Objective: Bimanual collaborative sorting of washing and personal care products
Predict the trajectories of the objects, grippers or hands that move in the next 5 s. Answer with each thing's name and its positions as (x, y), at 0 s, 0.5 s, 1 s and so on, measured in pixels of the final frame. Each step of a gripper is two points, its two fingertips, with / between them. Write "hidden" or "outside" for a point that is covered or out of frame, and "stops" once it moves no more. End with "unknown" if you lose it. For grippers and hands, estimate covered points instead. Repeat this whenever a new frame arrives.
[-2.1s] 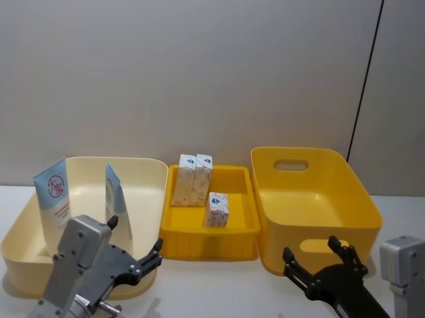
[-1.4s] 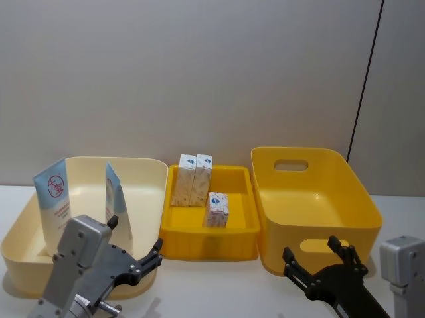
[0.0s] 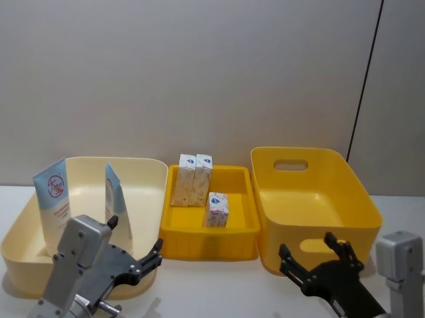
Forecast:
robot's right gripper: (283, 247)/(327, 234) (238, 210)/(281, 196) (209, 188)/(251, 178) (204, 181)/(244, 177) (198, 188)/(236, 187) (195, 197)/(233, 194) (195, 205)/(233, 200) (200, 207)/(224, 204) (205, 207)/(220, 205) stops

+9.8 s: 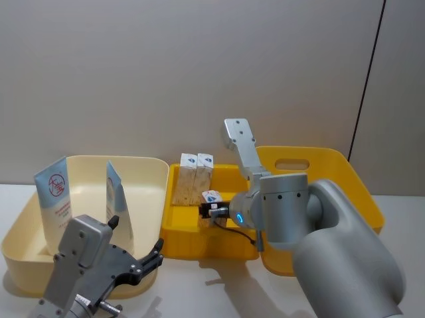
small white tissue pack: (212, 214) (212, 214) (207, 194) (223, 140) (260, 109) (292, 160) (293, 212) (290, 224) stops
robot's left gripper: (115, 217)/(158, 239) (115, 217)/(158, 239) (115, 217)/(158, 239) (115, 217)/(158, 239) (115, 217)/(158, 239) (115, 217)/(158, 239) (115, 217)/(158, 239) (115, 210)/(158, 233) (110, 185)/(153, 206) (105, 178)/(148, 195) (106, 182)/(146, 200)
robot's right gripper: (204, 207)/(220, 205) (204, 207)/(219, 204) (200, 178)/(215, 176) (209, 126)/(225, 124) (255, 87)/(272, 86) (293, 98)/(312, 96) (300, 113)/(337, 107) (302, 117)/(343, 111) stops

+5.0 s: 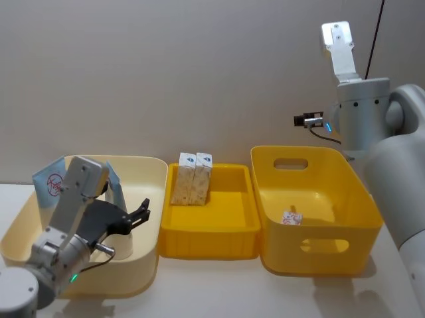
blue and white cleanser tube: (118, 213) (117, 213) (112, 213) (105, 211) (102, 210) stops
robot's left gripper: (106, 182)/(146, 200) (96, 184)/(133, 203) (91, 184)/(126, 203) (97, 188)/(116, 198) (99, 190)/(112, 197) stops

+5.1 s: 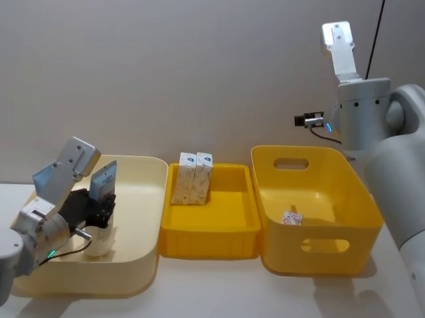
blue and white cleanser tube: (100, 210) (105, 196) (109, 181) (109, 164) (109, 142) (113, 130) (117, 119) (120, 106) (125, 103) (130, 102) (131, 105)
robot's left gripper: (100, 190)/(110, 196) (103, 173)/(114, 179) (110, 159)/(121, 164) (109, 148)/(119, 153) (109, 120)/(119, 126) (114, 108)/(124, 115) (115, 103)/(125, 109) (119, 86)/(130, 92) (126, 78)/(138, 84) (130, 82)/(141, 88) (127, 87)/(138, 94)
robot's right gripper: (304, 118)/(345, 112) (304, 118)/(345, 112) (304, 118)/(345, 112) (302, 116)/(344, 110) (285, 103)/(325, 94) (260, 96)/(298, 84) (239, 99)/(276, 83) (214, 124)/(246, 103) (190, 169)/(218, 142) (175, 185)/(204, 155) (186, 166)/(220, 136)

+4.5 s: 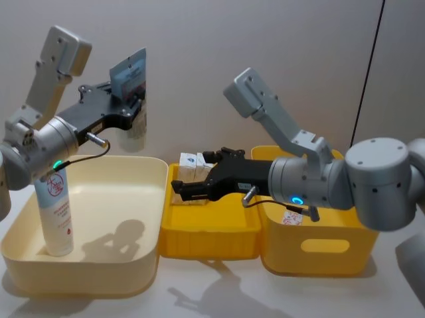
blue and white cleanser tube: (130, 102) (131, 105) (132, 108) (136, 105) (142, 103) (144, 104) (145, 105) (145, 105) (145, 106) (143, 110) (143, 112)
robot's left gripper: (130, 82)/(141, 88) (127, 87)/(138, 94) (129, 90)/(140, 96) (134, 85)/(146, 92) (140, 84)/(151, 90) (143, 85)/(154, 91) stops
robot's right gripper: (175, 185)/(204, 155) (186, 166)/(220, 136) (184, 160)/(218, 130) (175, 156)/(208, 127) (165, 153)/(198, 125) (158, 147)/(190, 118) (147, 149)/(178, 120) (140, 143)/(172, 115) (127, 145)/(159, 118) (125, 143)/(148, 123) (125, 141)/(145, 124)

